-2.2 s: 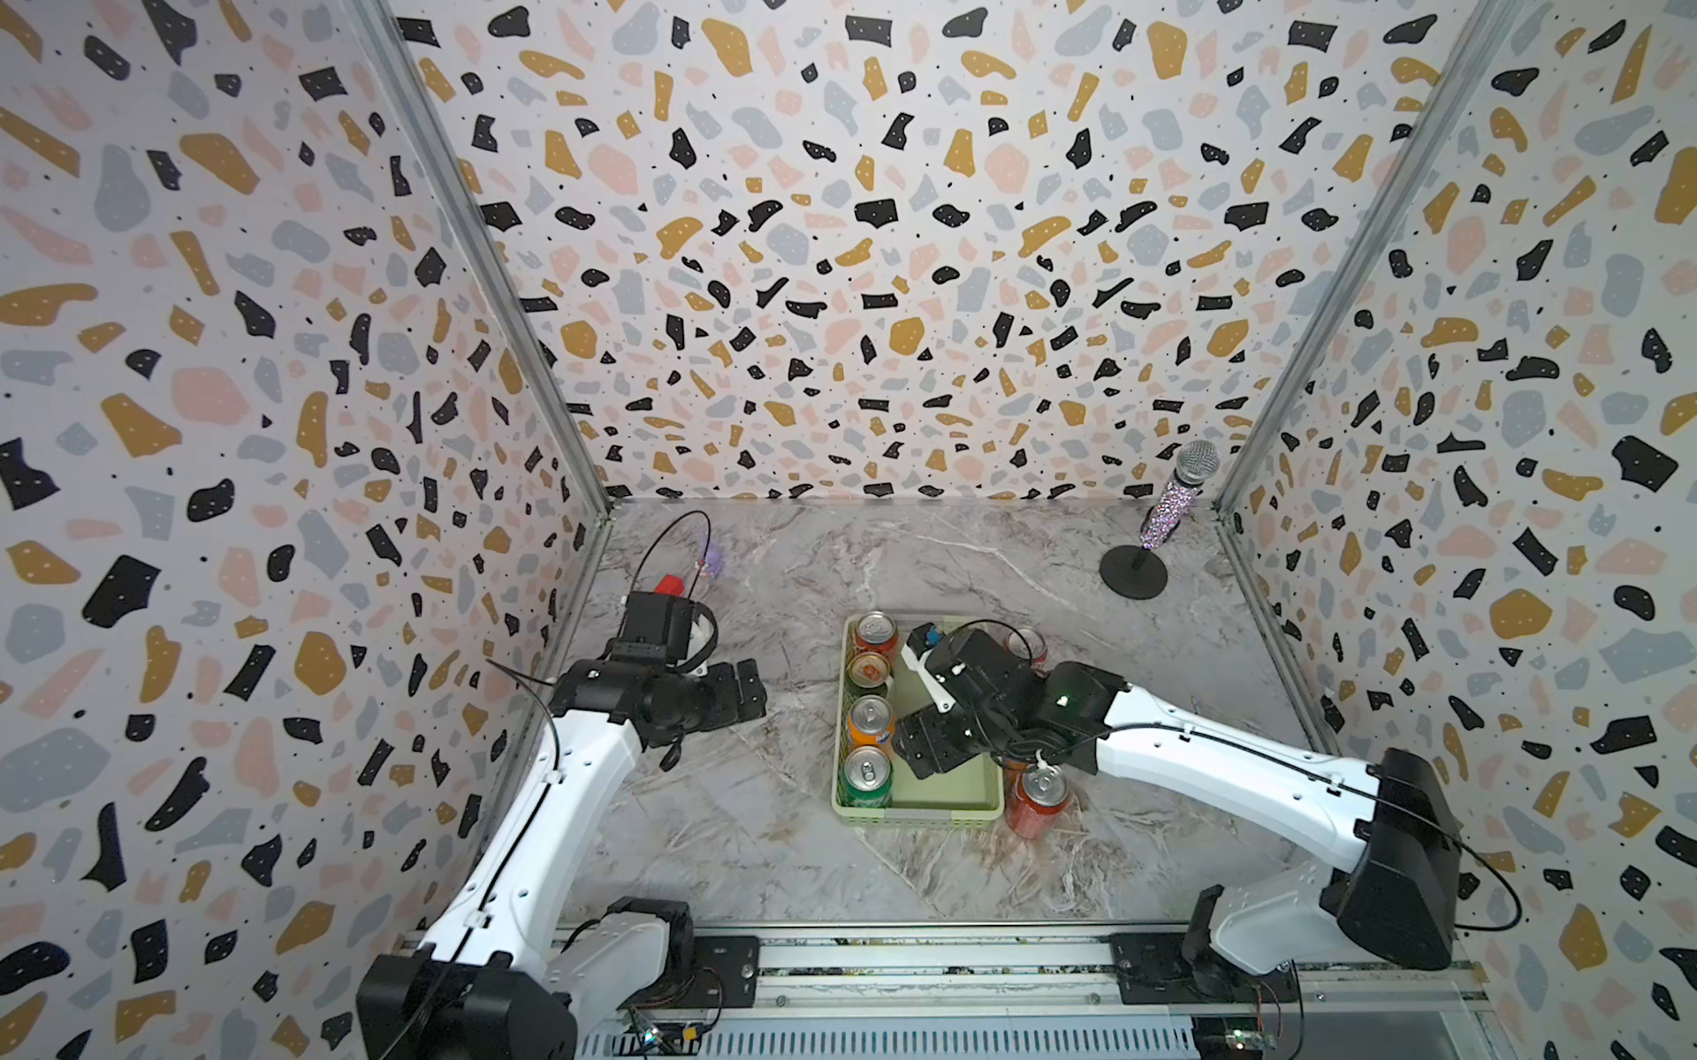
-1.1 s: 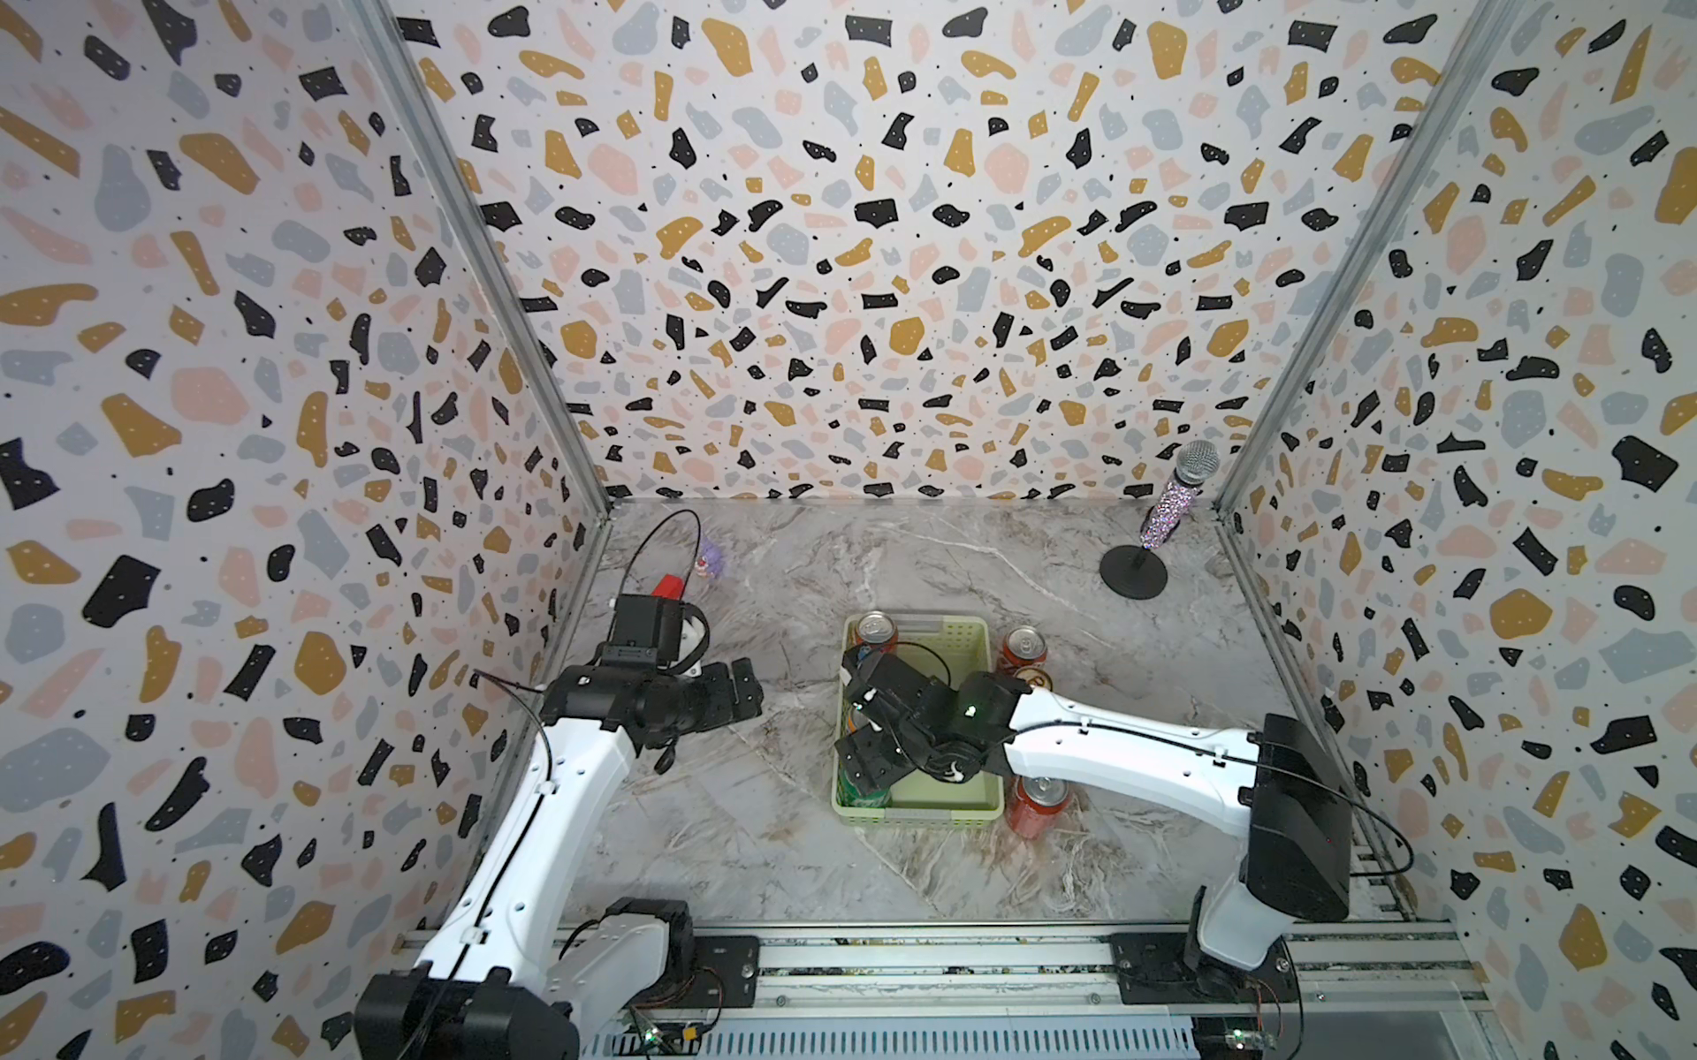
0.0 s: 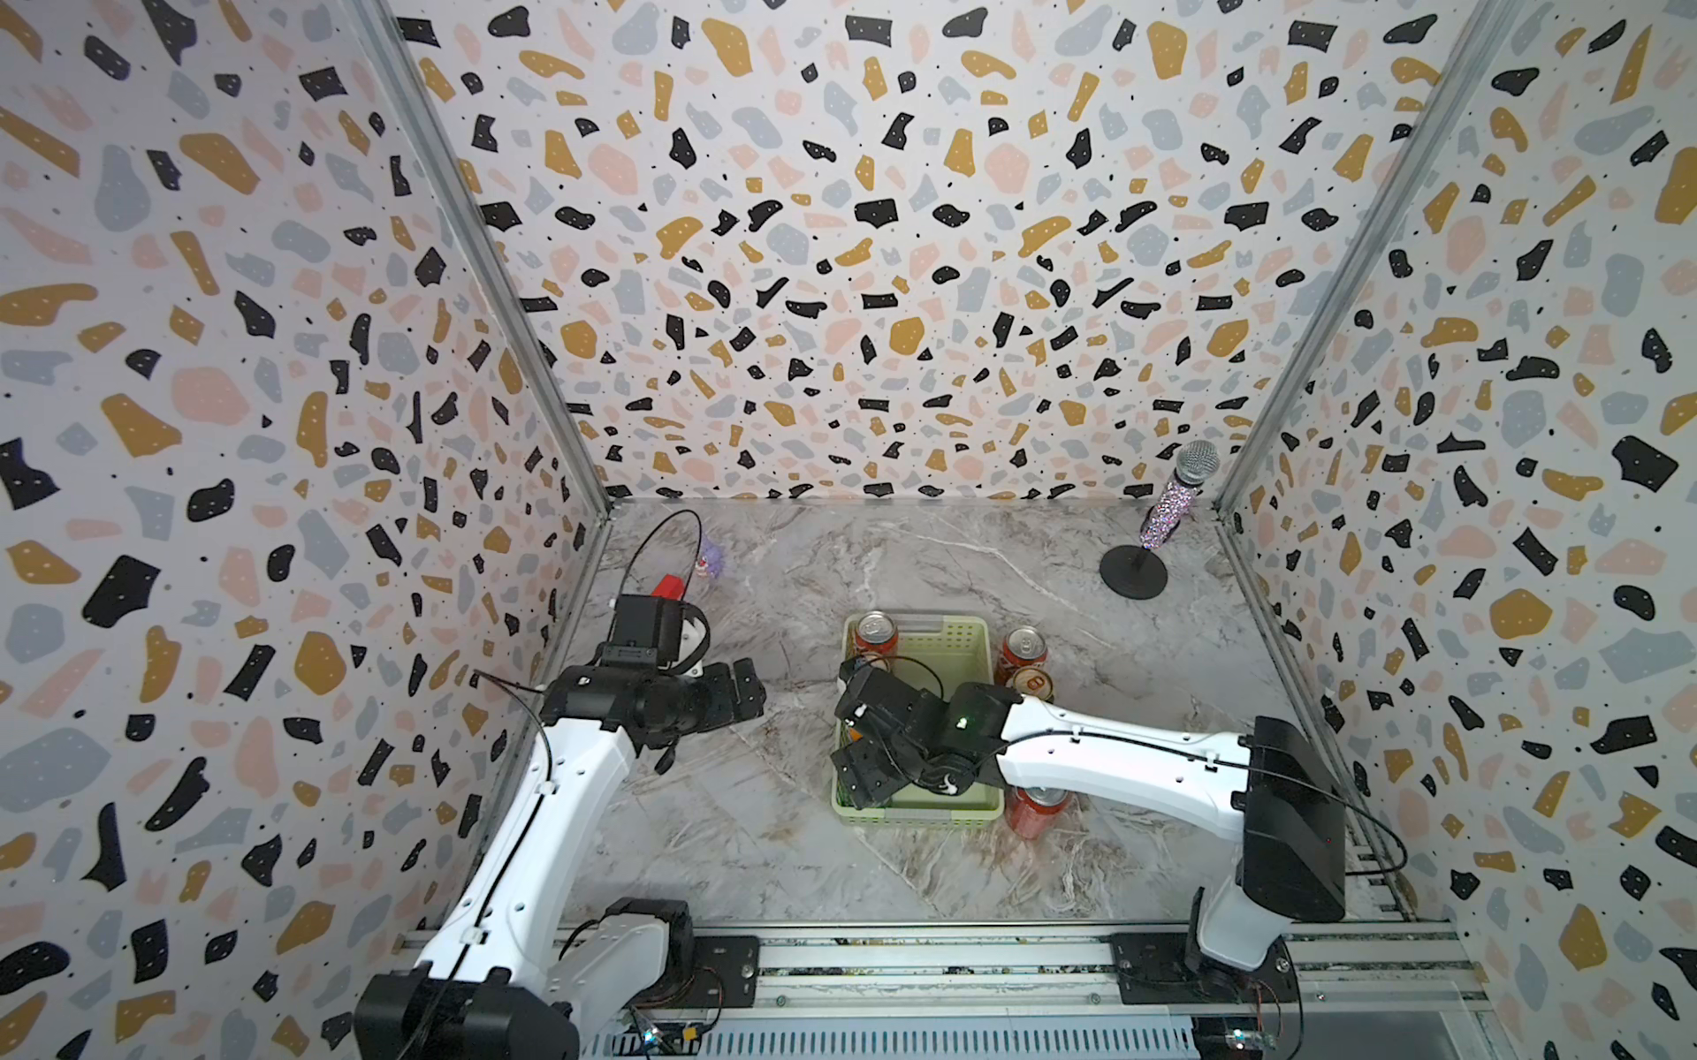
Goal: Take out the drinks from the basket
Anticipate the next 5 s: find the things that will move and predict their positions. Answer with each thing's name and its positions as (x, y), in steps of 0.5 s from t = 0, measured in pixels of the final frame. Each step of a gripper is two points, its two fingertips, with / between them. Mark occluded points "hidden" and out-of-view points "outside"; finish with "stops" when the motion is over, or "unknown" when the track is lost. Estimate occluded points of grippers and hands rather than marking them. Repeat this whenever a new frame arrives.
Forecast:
green soda can with silver top: (867, 776) hidden hidden hidden (927, 782) (953, 828) (972, 857) hidden hidden hidden (973, 864)
robot's right gripper: (835, 777)/(888, 749) (834, 790)/(887, 763) (840, 787)/(883, 766) (876, 771)/(919, 747) (924, 774)/(967, 746) (936, 848)/(970, 808) (955, 882)/(988, 840) (945, 887)/(978, 848) (945, 885)/(984, 841) (925, 838)/(980, 786) (918, 742)/(976, 716)

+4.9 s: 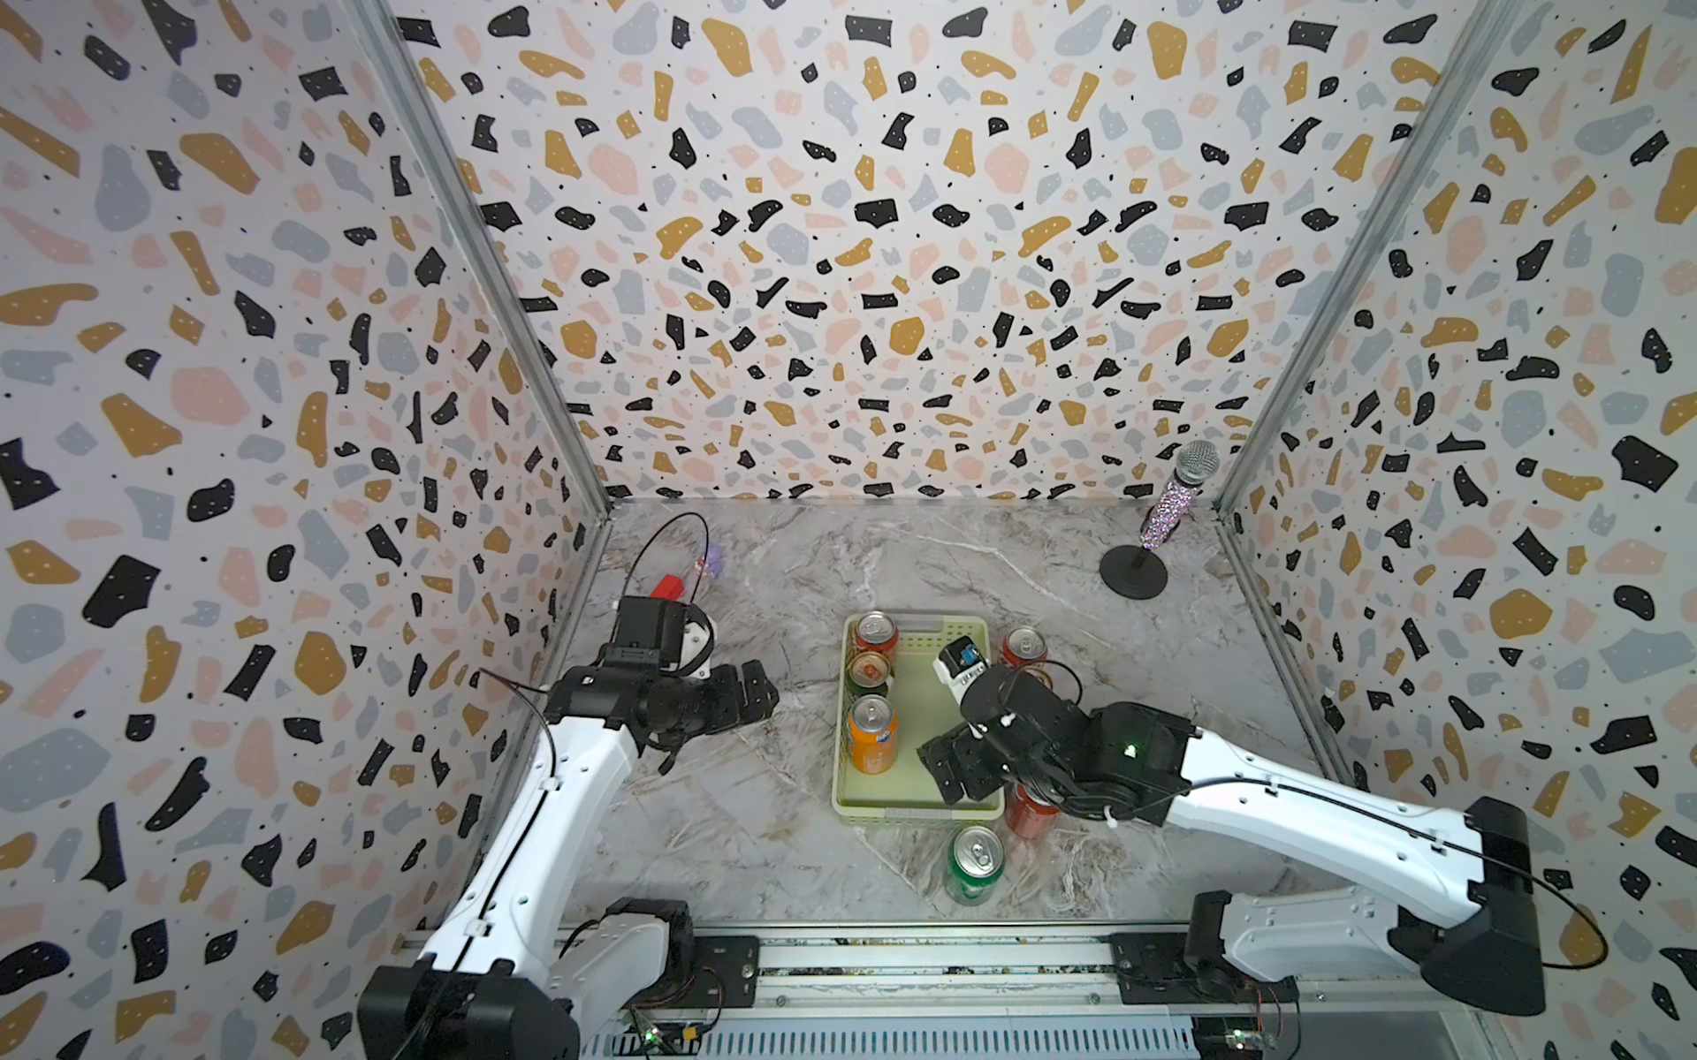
orange soda can: (870, 734) (870, 734) (870, 734) (871, 735) (875, 736) (896, 745) (906, 735) (909, 741) (894, 785) (875, 837) hidden
robot's right gripper: (921, 751)/(980, 720) (876, 724)/(928, 703) (843, 726)/(896, 704) (837, 728)/(888, 709) (840, 735)/(886, 717) (871, 751)/(911, 736) (886, 734)/(927, 717) (902, 736)/(943, 716) (877, 800)/(912, 764) (860, 879)/(887, 829) (852, 912)/(876, 860)

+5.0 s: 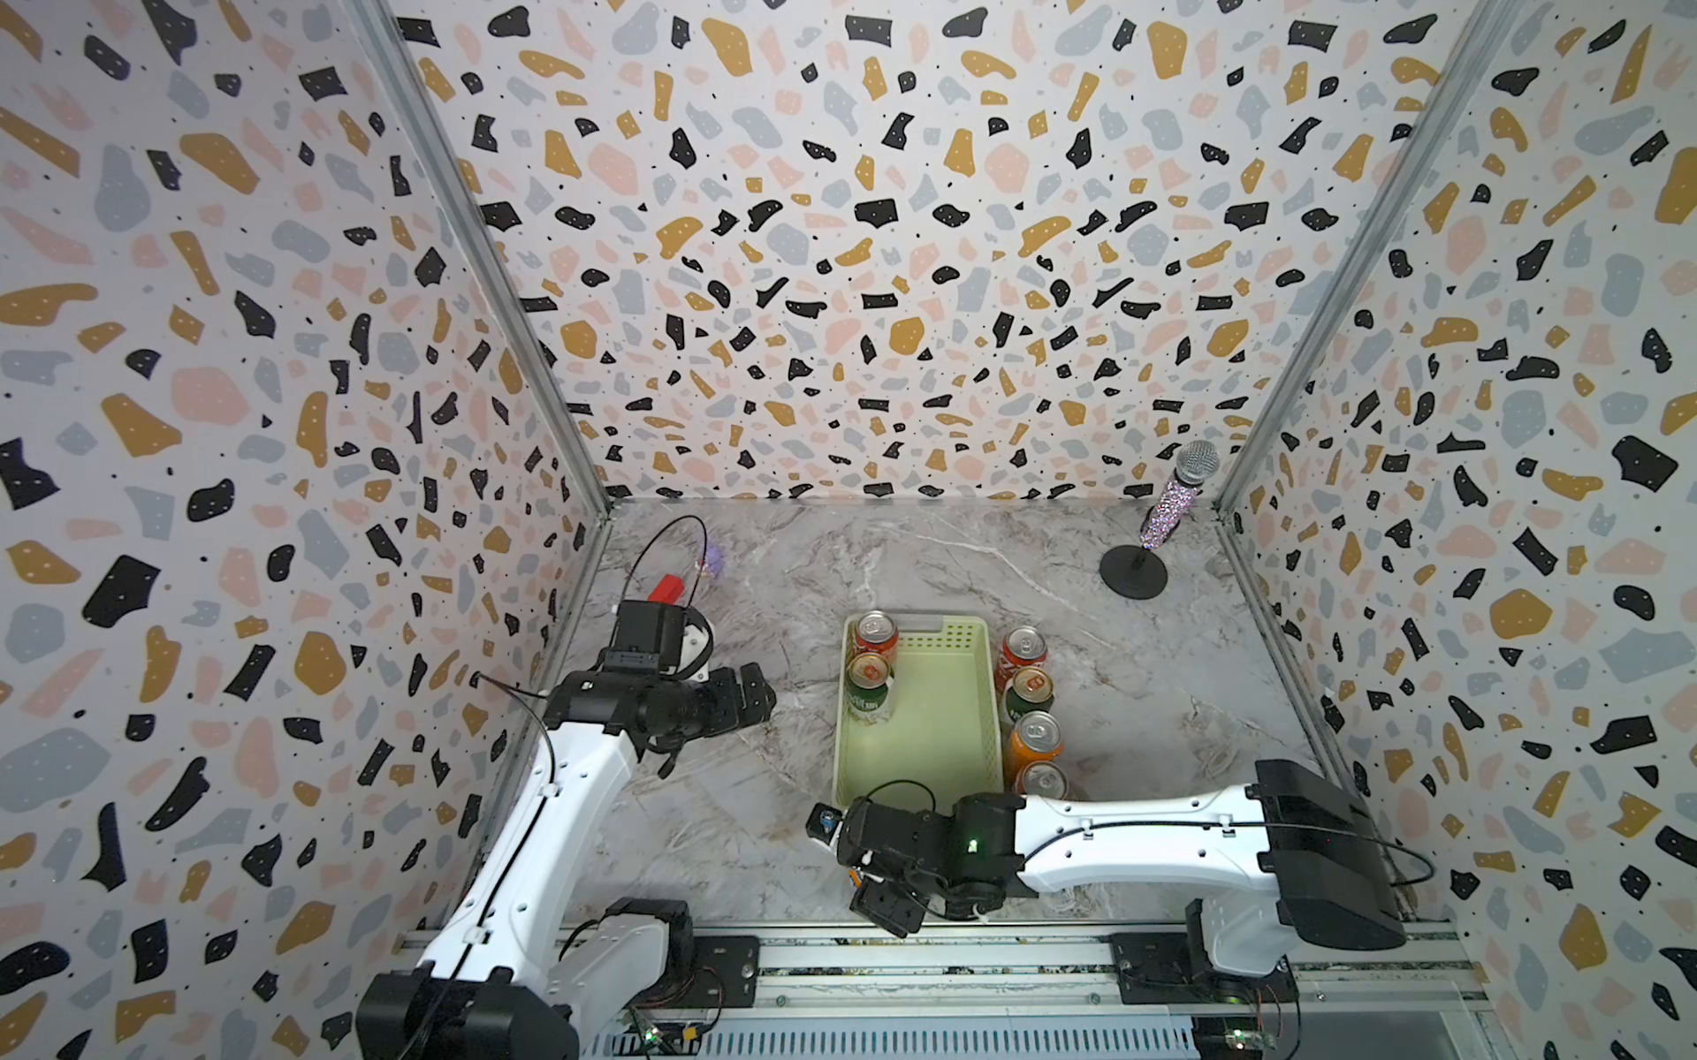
robot's right gripper: (852, 912)/(876, 860) (854, 915)/(877, 862) (853, 911)/(877, 859) (845, 909)/(877, 844) (845, 849)/(887, 787) (878, 718)/(929, 688) (862, 687)/(913, 667) (843, 683)/(892, 663) stops

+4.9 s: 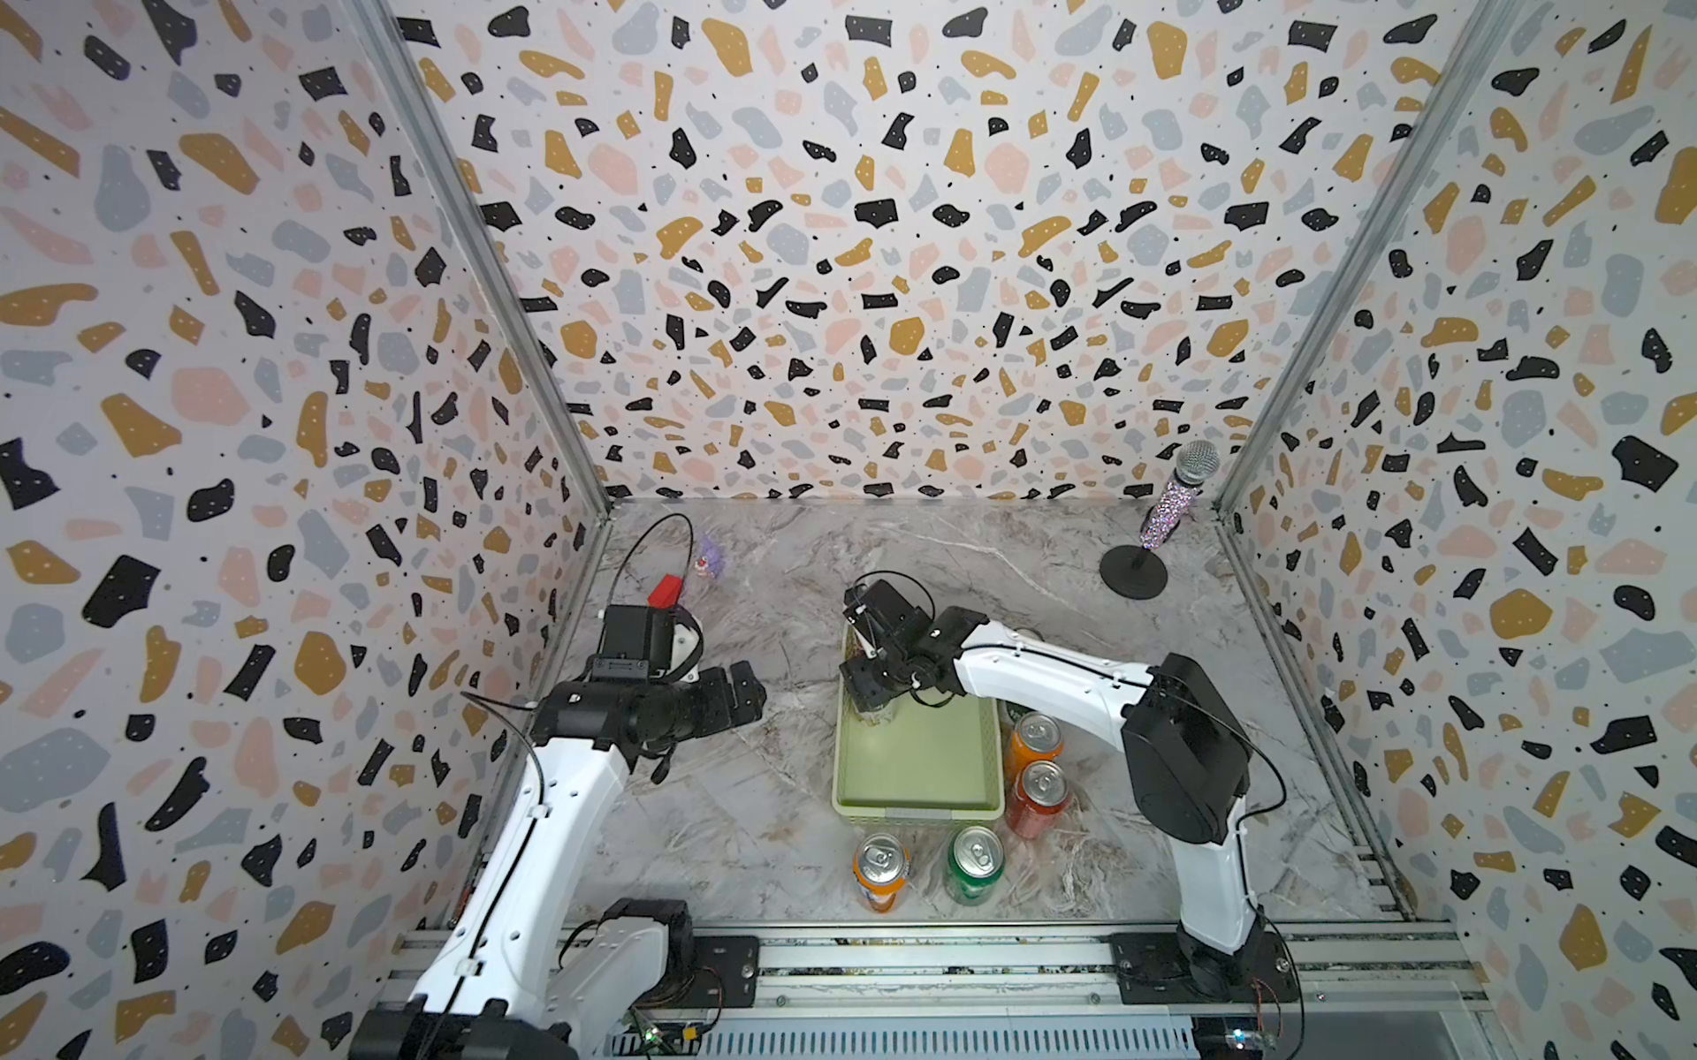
green can with gold top: (875, 692) (892, 680) (887, 651) (846, 621) (817, 630) (814, 638) stops
robot's right gripper: (845, 684)/(884, 668) (867, 687)/(906, 669) (863, 638)/(904, 619) (809, 611)/(850, 593) (784, 617)/(823, 600) (784, 636)/(822, 619) (784, 640)/(821, 622) (782, 647)/(819, 629) (780, 635)/(826, 612) (828, 594)/(879, 573) (873, 633)/(923, 614)

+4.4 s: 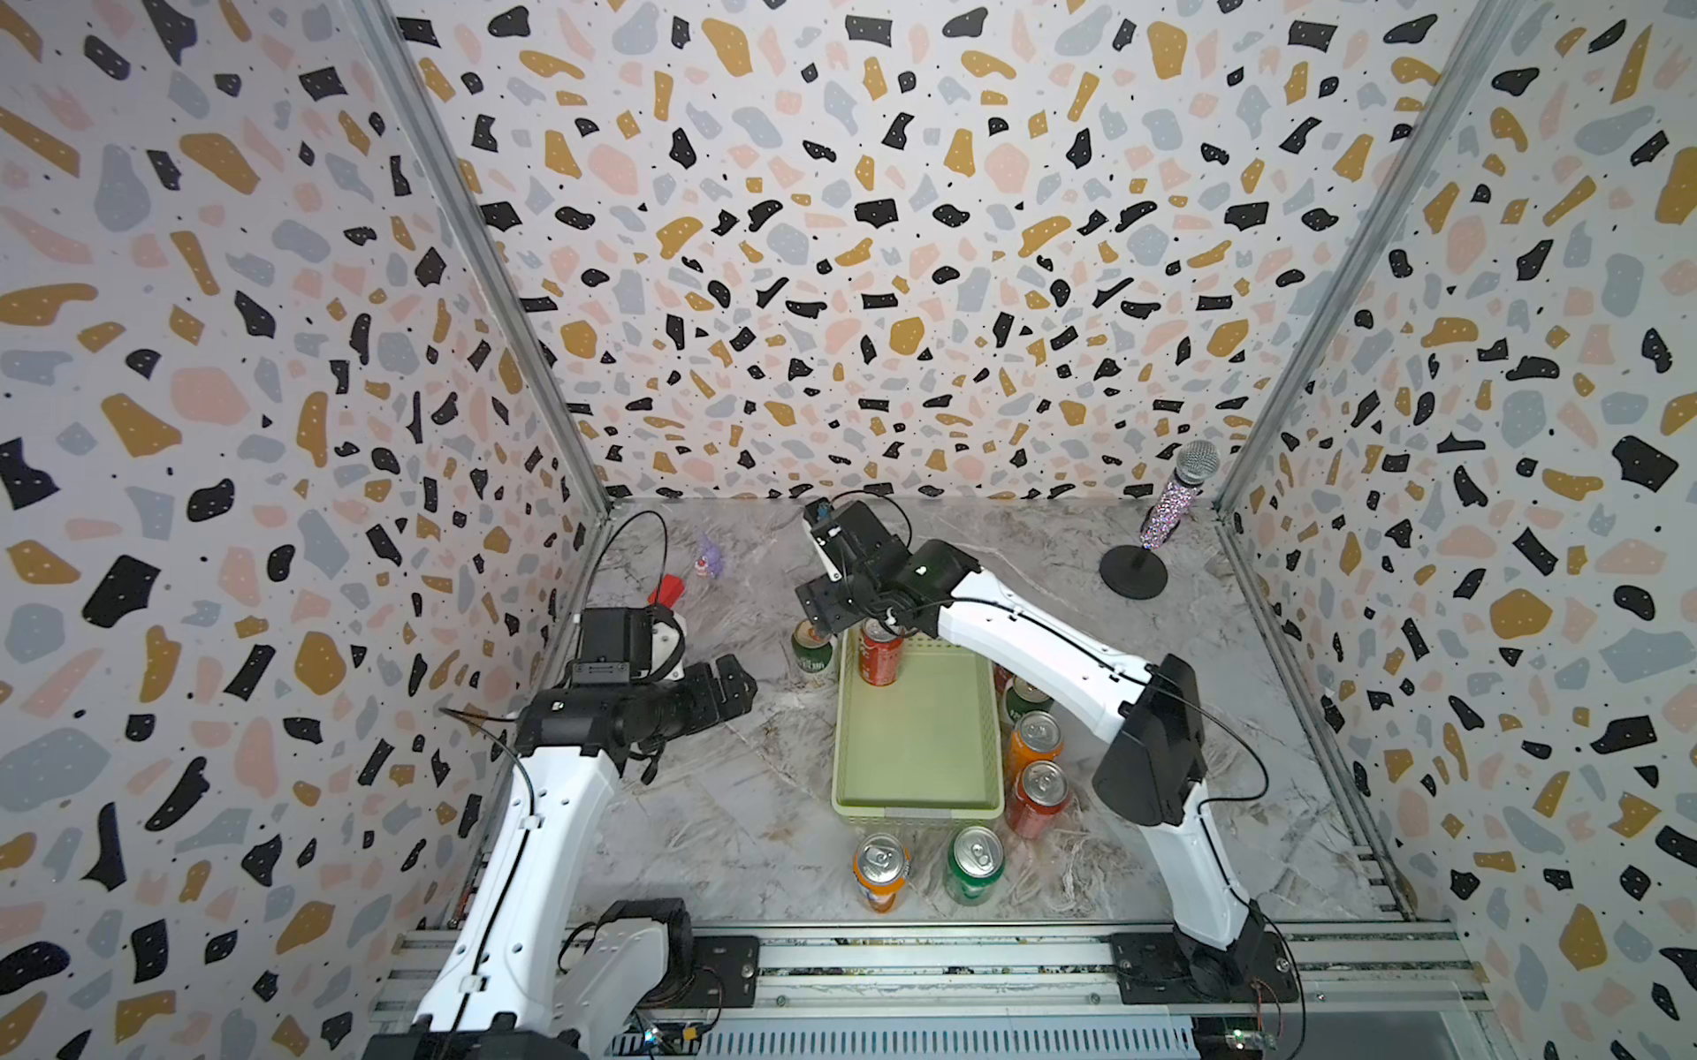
red soda can: (875, 647) (875, 647) (875, 647) (875, 647) (875, 647) (875, 647) (894, 665) (885, 670) (870, 674) (839, 677) (815, 685)
robot's left gripper: (693, 706)/(754, 681) (696, 709)/(756, 683) (696, 709)/(756, 683) (696, 709)/(756, 683) (696, 709)/(756, 683) (696, 709)/(756, 683) (695, 709)/(756, 683) (696, 710)/(756, 683) (687, 715)/(748, 686) (664, 717)/(727, 684) (654, 715)/(717, 681)
robot's right gripper: (807, 598)/(858, 576) (873, 626)/(922, 607) (864, 644)/(912, 628) (860, 643)/(908, 627) (852, 653)/(899, 637) (852, 648)/(888, 635) (870, 659)/(908, 645) (875, 655)/(914, 639) (857, 677)/(894, 655) (817, 661)/(856, 637) (792, 687)/(829, 662)

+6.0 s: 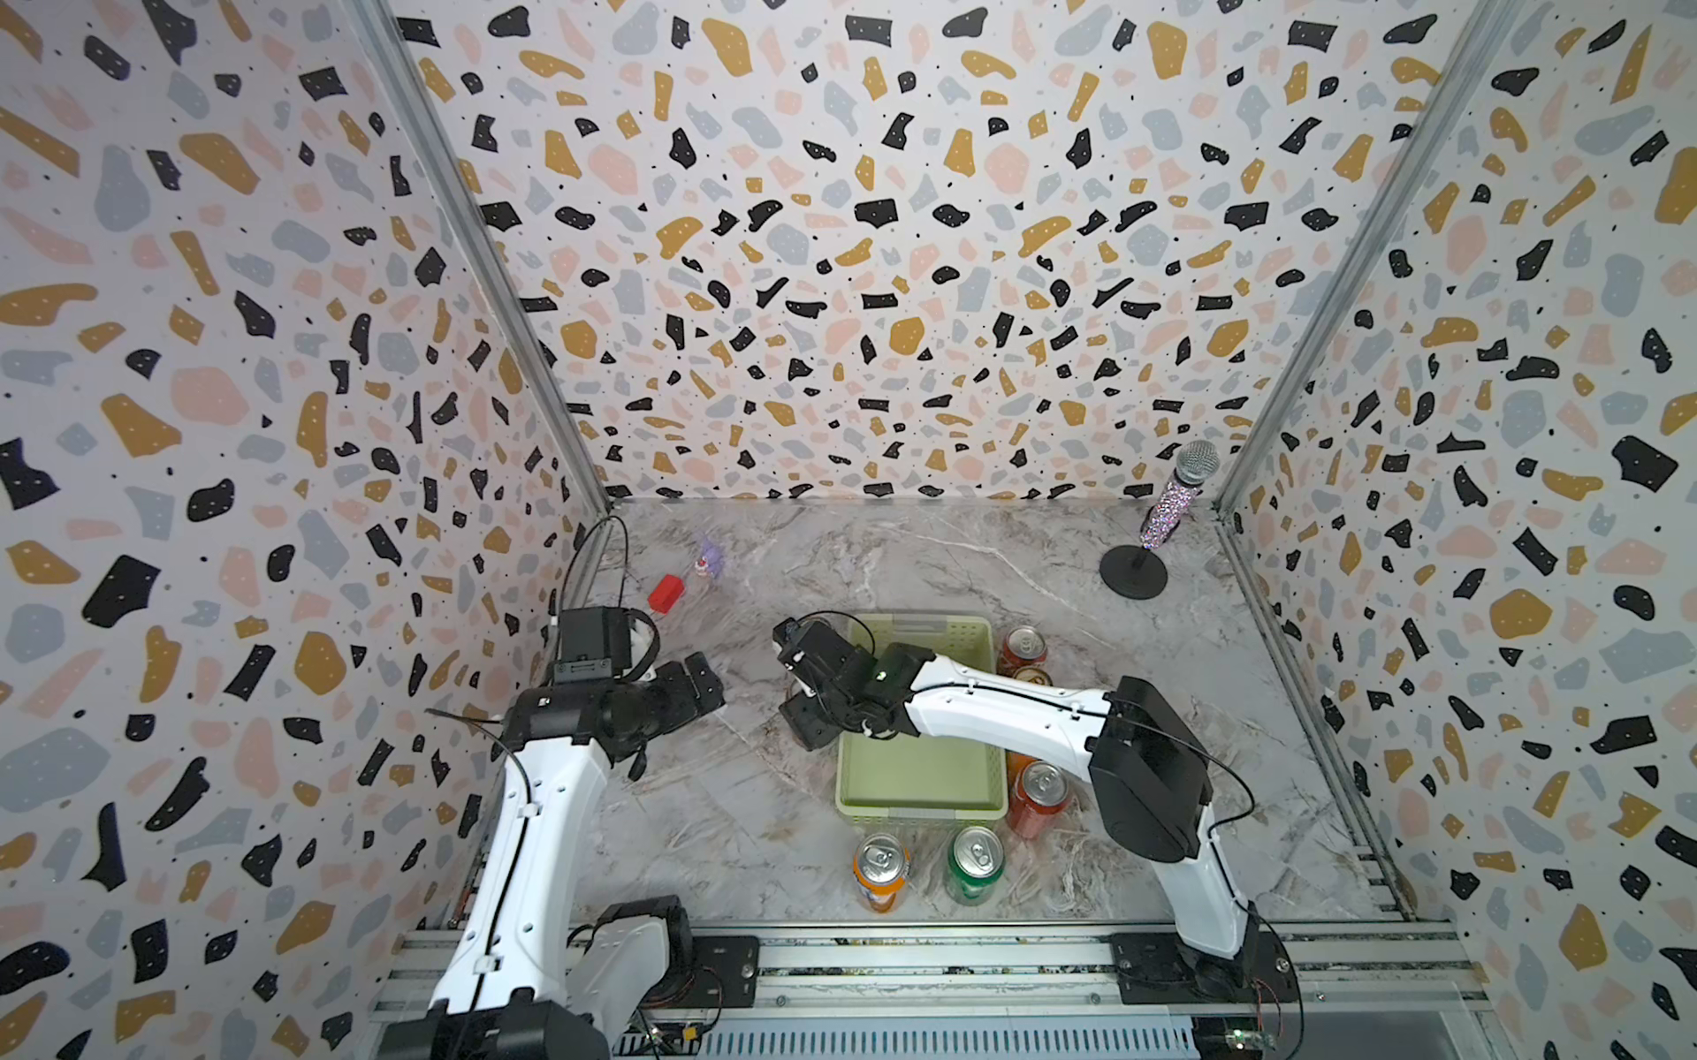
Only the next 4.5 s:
robot's left gripper: (656, 714)/(718, 680) (656, 714)/(718, 679) (642, 708)/(704, 670) (644, 685)/(700, 640) (622, 692)/(684, 653) (605, 680)/(670, 648) (619, 687)/(684, 660) (645, 667)/(711, 651) (665, 664)/(731, 655) (665, 663)/(731, 655)
robot's right gripper: (783, 720)/(820, 695) (778, 730)/(815, 704) (779, 702)/(838, 660) (919, 620)/(983, 589) (1070, 618)/(1138, 614) (1126, 648)/(1196, 655) stops

